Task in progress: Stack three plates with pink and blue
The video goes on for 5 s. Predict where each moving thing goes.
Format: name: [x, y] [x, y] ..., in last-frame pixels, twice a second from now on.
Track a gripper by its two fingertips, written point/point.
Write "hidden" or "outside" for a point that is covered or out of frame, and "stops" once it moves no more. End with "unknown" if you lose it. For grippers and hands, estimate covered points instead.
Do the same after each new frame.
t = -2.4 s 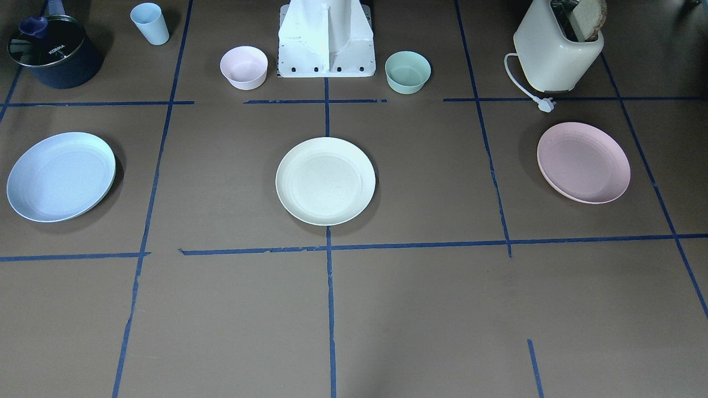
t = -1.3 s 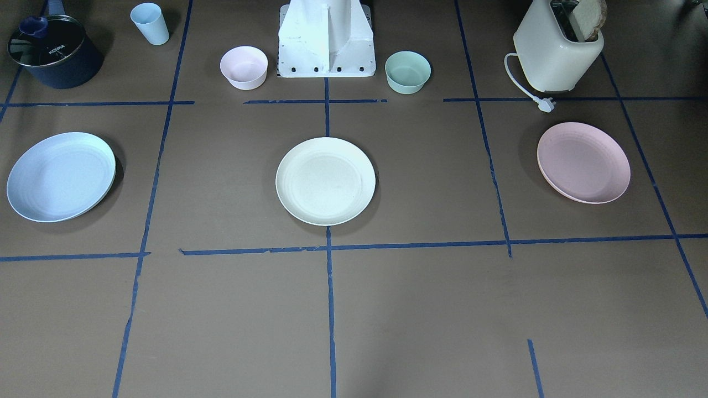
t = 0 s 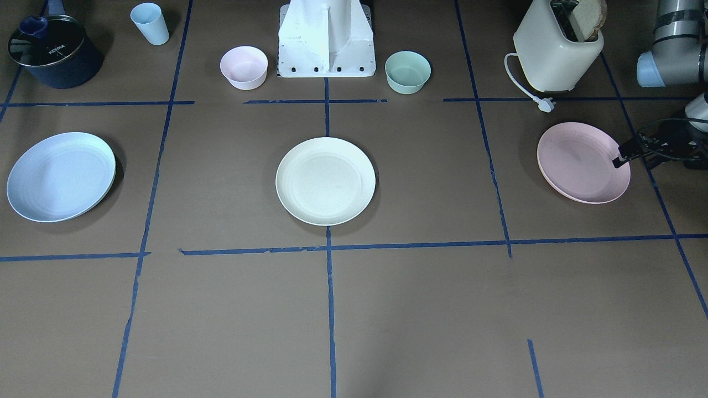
pink plate: [583, 163] [580, 165] [578, 167] [541, 170] [469, 175] [397, 179] [373, 179] [350, 179] [327, 179] stops
right gripper: [615, 163]/[622, 167] [615, 163]/[620, 167] [614, 164]/[618, 168] [580, 166]/[583, 170] [511, 169]/[514, 173] [442, 172]/[445, 176] [423, 168]/[426, 173] [405, 163]/[407, 170] [386, 158]/[387, 167] [512, 128]/[513, 136] [648, 96]/[650, 103]

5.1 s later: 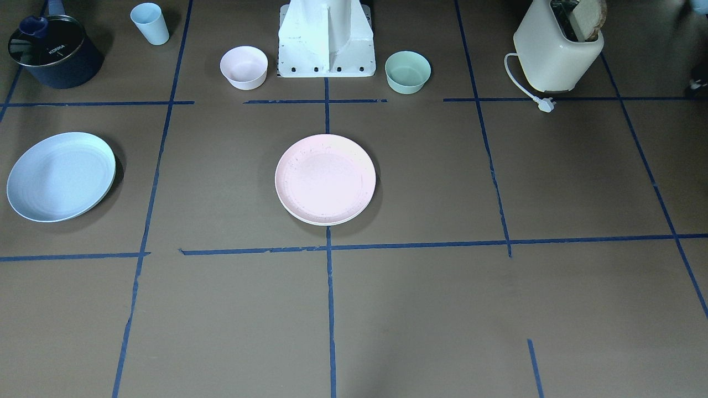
light blue plate: [61, 177] [61, 177] [61, 177] [61, 177] [66, 176] [90, 176] [159, 172] [239, 166] [319, 160] [322, 169] [321, 177]
left gripper: outside outside outside [28, 180]/[21, 186] [28, 179]/[23, 183] [47, 175]/[43, 180] [114, 168]/[111, 172] [195, 159]/[191, 164] [275, 151]/[272, 155] [279, 159]/[273, 163] [277, 166]/[269, 169]

